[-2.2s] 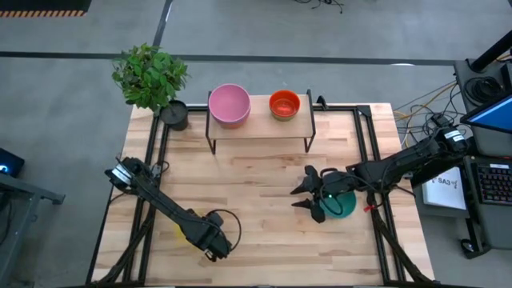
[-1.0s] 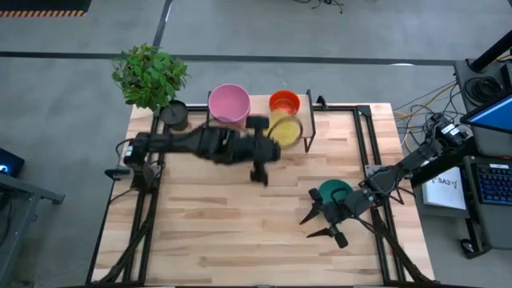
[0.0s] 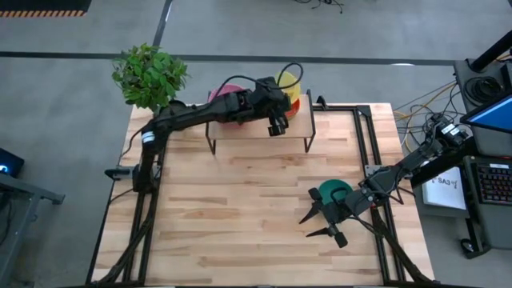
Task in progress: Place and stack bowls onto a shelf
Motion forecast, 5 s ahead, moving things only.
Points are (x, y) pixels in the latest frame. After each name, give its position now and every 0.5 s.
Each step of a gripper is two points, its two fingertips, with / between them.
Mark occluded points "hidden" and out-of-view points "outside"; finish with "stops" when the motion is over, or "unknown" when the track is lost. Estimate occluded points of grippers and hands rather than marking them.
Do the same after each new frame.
translucent yellow bowl: (285, 89) (284, 96) (284, 103) stops
teal bowl: (337, 198) (337, 198) (337, 198) (337, 198) (337, 198) (337, 198) (337, 198) (337, 198) (337, 198) (328, 199) (307, 200)
robot's left gripper: (284, 104)/(284, 104) (283, 108)/(283, 108) (282, 109)/(282, 111) (285, 112)/(286, 117) (279, 150)/(280, 156) (270, 167)/(270, 173) (255, 173)/(256, 179) (247, 170)/(247, 176) stops
robot's right gripper: (306, 237)/(300, 225) (306, 237)/(300, 225) (306, 237)/(300, 225) (306, 236)/(300, 225) (298, 218)/(296, 207) (302, 211)/(304, 204) (316, 206)/(321, 199) (321, 211)/(328, 204) (315, 210)/(321, 203) (317, 207)/(319, 205) (309, 213)/(309, 213)

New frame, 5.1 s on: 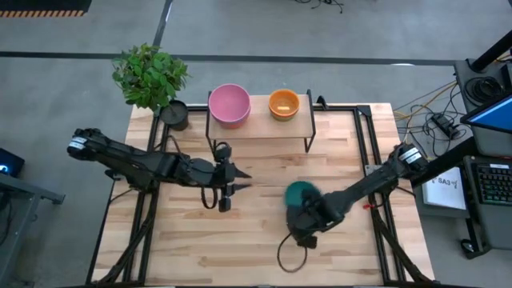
teal bowl: (303, 201) (293, 208) (282, 215) (271, 222) (266, 201) (261, 180) (246, 136) (231, 99) stops
robot's left gripper: (251, 178)/(251, 184) (265, 214)/(261, 223) (268, 221)/(261, 233) (261, 229)/(261, 230) (261, 228)/(261, 228) (255, 207)/(255, 207) (246, 148)/(246, 148) (234, 108)/(234, 108) (234, 108)/(234, 109) (234, 108)/(235, 114) (241, 105)/(242, 108)
robot's right gripper: (302, 220)/(302, 220) (286, 243)/(286, 243) (285, 242)/(285, 242) (284, 240)/(284, 240) (283, 239)/(280, 229) (299, 230)/(294, 218) (304, 226)/(299, 214) stops

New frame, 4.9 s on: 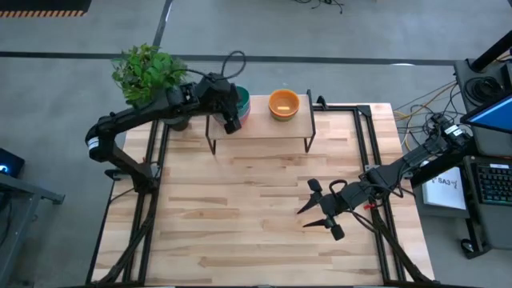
robot's left gripper: (240, 101)/(242, 105) (238, 107)/(239, 110) (220, 109)/(221, 111) (218, 107)/(220, 109) (220, 109)/(221, 111) (222, 149)/(222, 152) (211, 162)/(211, 165) (205, 165)/(205, 168) (205, 168)/(204, 170) (208, 168)/(208, 170) (212, 174)/(212, 176)
robot's right gripper: (303, 226)/(298, 215) (303, 226)/(298, 215) (302, 227)/(297, 215) (302, 226)/(297, 215) (302, 226)/(297, 215) (301, 211)/(297, 199) (310, 191)/(307, 181) (322, 183)/(319, 173) (330, 181)/(328, 170) (333, 182)/(331, 171) (333, 187)/(330, 176)

